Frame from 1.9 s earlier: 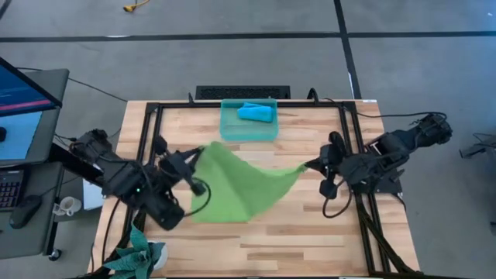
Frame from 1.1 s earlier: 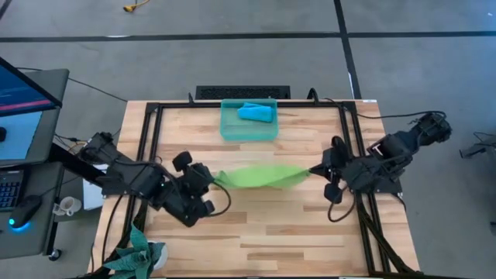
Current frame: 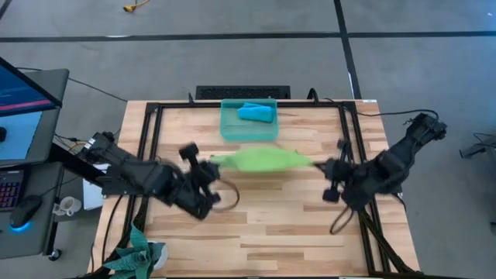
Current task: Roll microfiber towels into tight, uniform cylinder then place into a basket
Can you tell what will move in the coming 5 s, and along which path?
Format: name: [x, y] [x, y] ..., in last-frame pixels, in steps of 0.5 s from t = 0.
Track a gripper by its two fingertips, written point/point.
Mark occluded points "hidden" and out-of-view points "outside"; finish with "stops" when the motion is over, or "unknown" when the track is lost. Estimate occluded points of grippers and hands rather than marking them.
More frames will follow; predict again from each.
green microfiber towel: [260, 160] [260, 201] [257, 209] [255, 206] stops
robot's left gripper: [219, 163]/[219, 163] [223, 216]/[223, 216] [215, 218]/[215, 218] [217, 200]/[217, 200] [216, 194]/[216, 194] [215, 193]/[217, 195] [215, 192]/[218, 197] [222, 190]/[226, 195] [223, 188]/[226, 193] [229, 193]/[233, 197] [241, 199]/[244, 204]
robot's right gripper: [313, 163]/[313, 163] [313, 219]/[313, 219] [308, 215]/[308, 215] [301, 192]/[301, 192] [299, 186]/[299, 185] [299, 186]/[299, 185] [299, 187]/[300, 186] [297, 188]/[300, 182] [300, 185]/[304, 177] [307, 168]/[310, 162] [303, 166]/[306, 160]

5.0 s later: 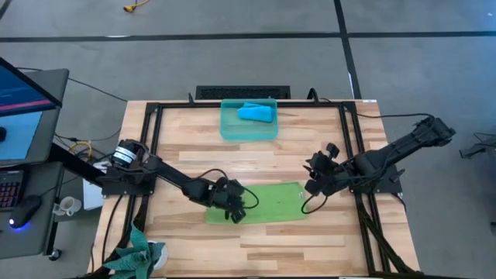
green microfiber towel: [255, 204] [248, 192] [241, 182] [241, 181] [241, 184] [238, 189] [232, 195] stops
robot's left gripper: [241, 199]/[244, 204] [237, 192]/[239, 197] [240, 173]/[243, 178] [270, 185]/[272, 190] [271, 196]/[272, 201] [261, 219]/[260, 225] [240, 214]/[240, 220] [216, 182]/[218, 187] [210, 174]/[211, 177] [215, 168]/[215, 168] [225, 169]/[225, 169]

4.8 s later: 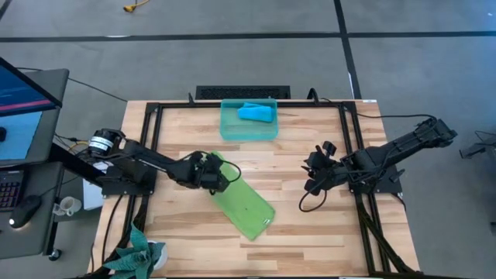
green microfiber towel: [232, 195] [237, 197] [241, 199] [243, 200] [243, 200] [243, 200] [243, 200] [247, 199] [262, 195] [272, 193] [274, 192]
robot's left gripper: [220, 167]/[220, 167] [224, 171]/[224, 171] [236, 177]/[236, 177] [248, 177]/[248, 177] [232, 174]/[232, 174] [214, 170]/[214, 170] [215, 170]/[215, 170] stops
robot's right gripper: [302, 167]/[304, 161] [302, 167]/[304, 161] [302, 167]/[304, 161] [295, 168]/[297, 162] [278, 174]/[279, 167] [256, 188]/[255, 181] [246, 188]/[246, 182] [250, 186]/[250, 180] [270, 184]/[271, 179] [282, 182]/[283, 176] [288, 182]/[289, 176]

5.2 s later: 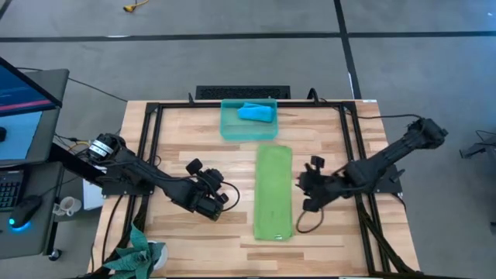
robot's left gripper: [219, 172]/[221, 174] [229, 176]/[235, 185] [247, 198]/[249, 210] [259, 221]/[258, 233] [260, 224]/[258, 236] [256, 225]/[253, 237] [258, 229]/[255, 241] [264, 235]/[260, 246] [261, 232]/[258, 242] [261, 234]/[258, 242] [260, 237]/[260, 238]
robot's right gripper: [295, 184]/[296, 178] [295, 206]/[295, 199] [290, 224]/[288, 218] [288, 230]/[286, 223] [287, 230]/[285, 221] [291, 234]/[287, 220] [291, 238]/[287, 225] [291, 245]/[286, 233] [291, 242]/[285, 231] [289, 236]/[288, 234] [289, 236]/[288, 235]

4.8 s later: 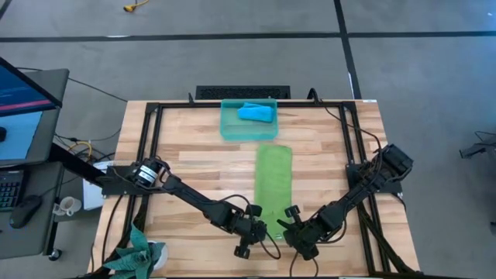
green microfiber towel: [274, 192] [274, 198] [275, 203] [276, 204] [278, 198] [279, 194] stops
robot's left gripper: [260, 236]/[259, 239] [260, 238]/[260, 238] [259, 240]/[259, 240] [255, 235]/[255, 235] [259, 198]/[259, 198] [264, 179]/[264, 179] [266, 180]/[266, 180] [264, 178]/[264, 183] [257, 192]/[257, 196] [261, 198]/[260, 203] [267, 208]/[266, 213]
robot's right gripper: [289, 236]/[288, 235] [290, 236]/[289, 235] [293, 244]/[293, 244] [292, 253]/[292, 253] [296, 210]/[296, 210] [298, 193]/[298, 193] [298, 190]/[298, 189] [297, 185]/[297, 185] [296, 186]/[299, 181] [305, 181]/[308, 175] [300, 206]/[301, 200]

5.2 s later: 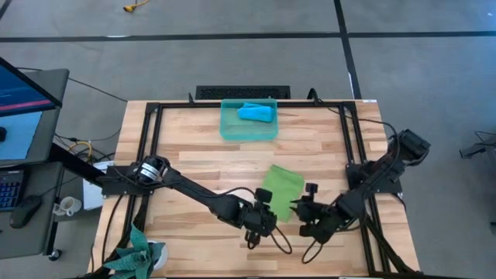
green microfiber towel: [281, 193] [278, 195] [275, 196] [273, 198] stops
robot's left gripper: [272, 213]/[270, 218] [269, 200]/[269, 205] [265, 203]/[265, 207] [265, 213]/[265, 218] [254, 206]/[254, 210] [232, 200]/[232, 204] [222, 197]/[222, 197] [235, 195]/[235, 195] [247, 207]/[247, 208] [255, 210]/[254, 220] [259, 214]/[257, 225]
robot's right gripper: [290, 207]/[291, 201] [282, 215]/[282, 209] [283, 218]/[283, 212] [293, 219]/[292, 213] [295, 218]/[295, 213] [304, 226]/[303, 221] [304, 226]/[303, 222] [304, 226]/[303, 221] [299, 223]/[298, 217] [300, 227]/[298, 215] [294, 225]/[292, 213]

